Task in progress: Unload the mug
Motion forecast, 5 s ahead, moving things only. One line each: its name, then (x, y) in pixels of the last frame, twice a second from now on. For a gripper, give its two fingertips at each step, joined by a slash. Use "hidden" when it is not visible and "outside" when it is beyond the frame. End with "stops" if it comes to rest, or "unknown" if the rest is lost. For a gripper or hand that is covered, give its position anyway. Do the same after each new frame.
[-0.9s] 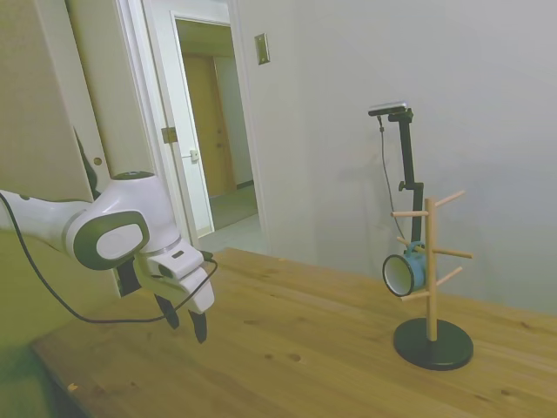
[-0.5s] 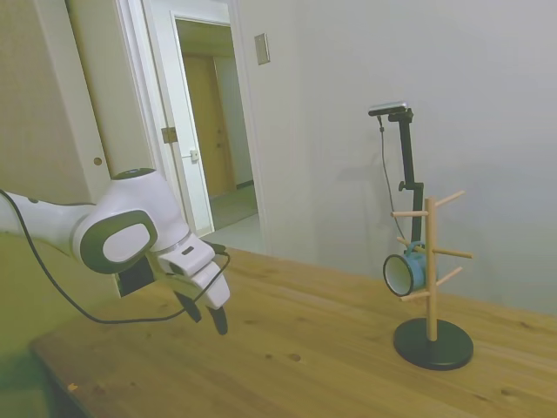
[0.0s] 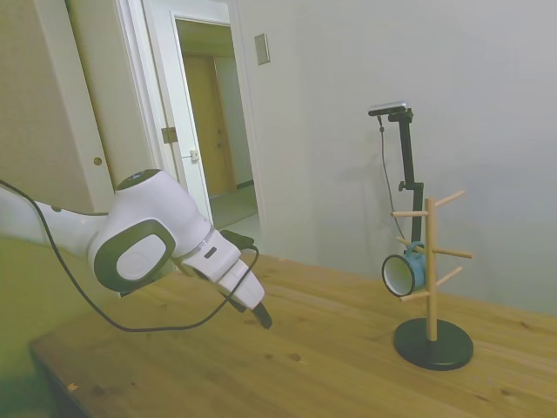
gripper: (269, 323)/(246, 309) (320, 314)/(294, 300) (377, 288)/(347, 278) (376, 282)/(348, 274) (376, 283)/(349, 274) (383, 278)/(356, 270) (390, 276)/(364, 268) (412, 272)/(383, 264) (414, 273)/(386, 265) (408, 271)/(391, 266) (401, 268)/(395, 267)

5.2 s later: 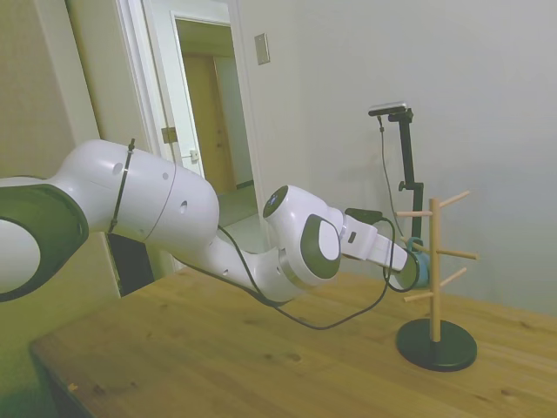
blue mug: (409, 268) (408, 263) (403, 259) (394, 254) (376, 254) (336, 263) (290, 298) (266, 332) (266, 342) (272, 343) (278, 344)
gripper: (398, 268)/(398, 268) (397, 263)/(397, 263) (391, 255)/(391, 255) (380, 251)/(380, 251) (363, 247)/(363, 247) (322, 261)/(322, 261) (273, 302)/(273, 302) (255, 325)/(255, 325) (255, 336)/(255, 336) (266, 336)/(266, 336) (269, 335)/(265, 334)

